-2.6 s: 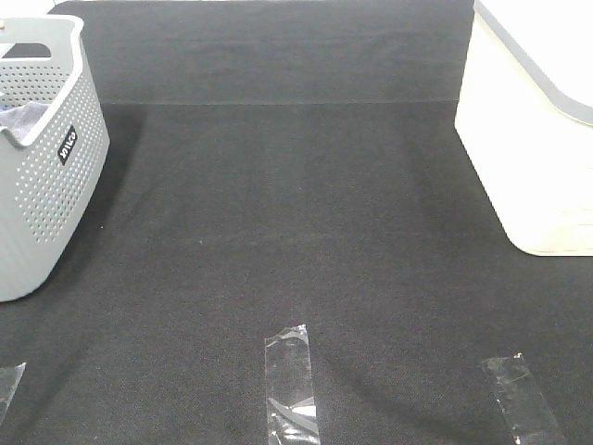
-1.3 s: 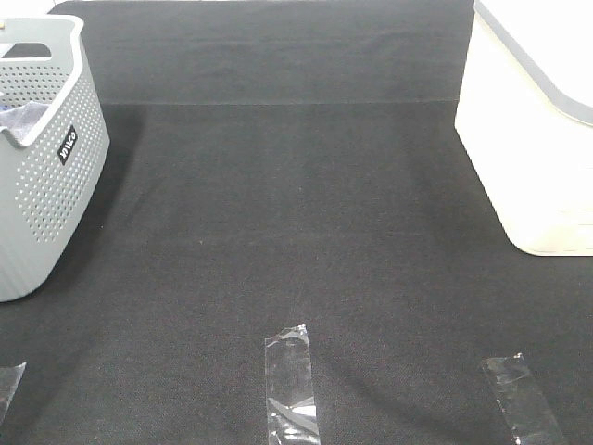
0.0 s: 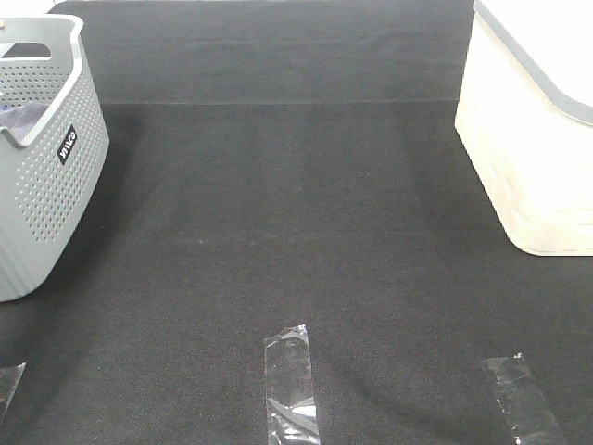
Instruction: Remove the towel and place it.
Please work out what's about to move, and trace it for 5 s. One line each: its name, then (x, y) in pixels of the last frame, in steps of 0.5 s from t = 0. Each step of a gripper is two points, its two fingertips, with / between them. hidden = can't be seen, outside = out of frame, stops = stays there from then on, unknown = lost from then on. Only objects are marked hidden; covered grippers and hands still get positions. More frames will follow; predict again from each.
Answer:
grey towel: (19, 120) (19, 120) (19, 120) (19, 120) (19, 120) (19, 120) (19, 108) (21, 82) (58, 60) (122, 73) (148, 93)

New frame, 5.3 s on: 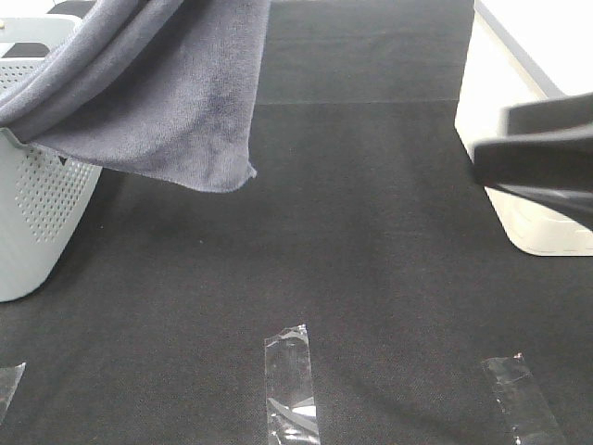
grey towel: (156, 95) (163, 91) (162, 91) (162, 89) (164, 87) (170, 91) (165, 97) (168, 97) (195, 92) (249, 99) (303, 109)
right gripper: (474, 163)/(507, 121) (317, 202)/(353, 167) (252, 197)/(278, 166) (239, 183)/(258, 157) (243, 166)/(256, 145) (230, 155)/(251, 138) (226, 159)/(246, 140) (232, 151)/(238, 143) (295, 131)/(297, 124) (380, 98)/(378, 92) outside

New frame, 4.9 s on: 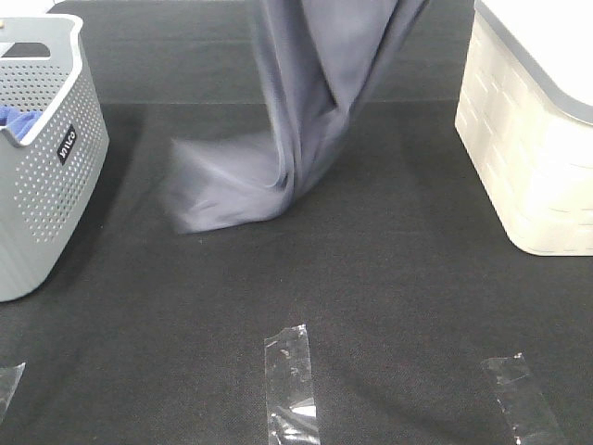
grey towel: (296, 116) (319, 91) (304, 99) (299, 89) (296, 77) (294, 67) (297, 71) (307, 91) (317, 137) (309, 198) (300, 259)
left gripper: outside outside outside outside outside outside outside outside (158, 126)/(165, 126) (137, 249)/(145, 248) (115, 371)/(125, 369)
right gripper: outside outside outside outside outside outside outside outside (450, 115)/(456, 115) (503, 186)/(510, 187) (557, 257)/(563, 258)

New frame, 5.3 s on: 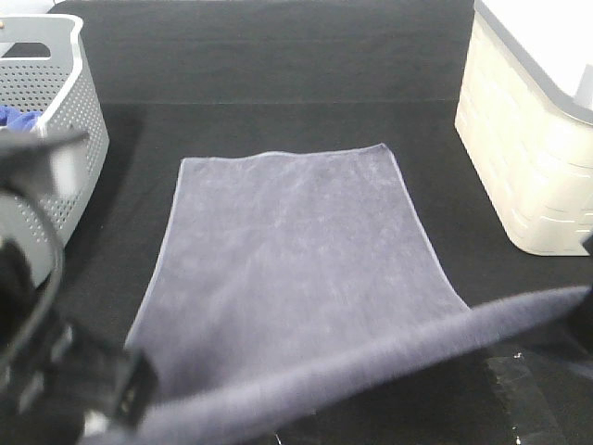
grey towel: (296, 291) (306, 305) (316, 320) (304, 313) stops
left gripper: (104, 436)/(115, 434) outside outside outside (74, 363)/(156, 337) (81, 176)/(148, 174) (118, 142)/(182, 144) (148, 149)/(200, 150) (162, 149)/(209, 151) (162, 157)/(209, 159) (161, 159)/(208, 159)
right gripper: (586, 295)/(591, 297) outside outside outside (524, 313)/(586, 313) (456, 165)/(522, 166) (394, 101)/(439, 103) (365, 131)/(404, 130) (362, 159)/(395, 153) (367, 168)/(398, 162) (369, 172)/(396, 166)

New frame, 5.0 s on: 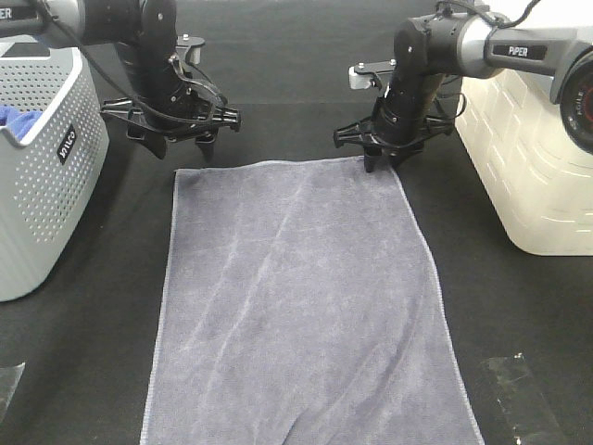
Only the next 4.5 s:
grey towel: (304, 313) (305, 312) (306, 311) (306, 311) (306, 311) (305, 306) (302, 289) (299, 282) (304, 276) (304, 291)
left gripper: (161, 159)/(208, 159) (160, 159)/(208, 160) (146, 169)/(193, 169) (158, 184)/(197, 181) (181, 187)/(186, 187) (185, 164)/(191, 164) (180, 123)/(185, 123) (182, 105)/(187, 105) (199, 98)/(204, 98) (202, 125)/(207, 125)
right gripper: (369, 172)/(396, 166) (380, 167)/(387, 165) (385, 164)/(390, 163) (385, 164)/(390, 162) (385, 164)/(390, 162) (385, 158)/(390, 156) (384, 117)/(388, 116) (382, 96)/(386, 95) (395, 91)/(400, 90) (383, 114)/(391, 113)

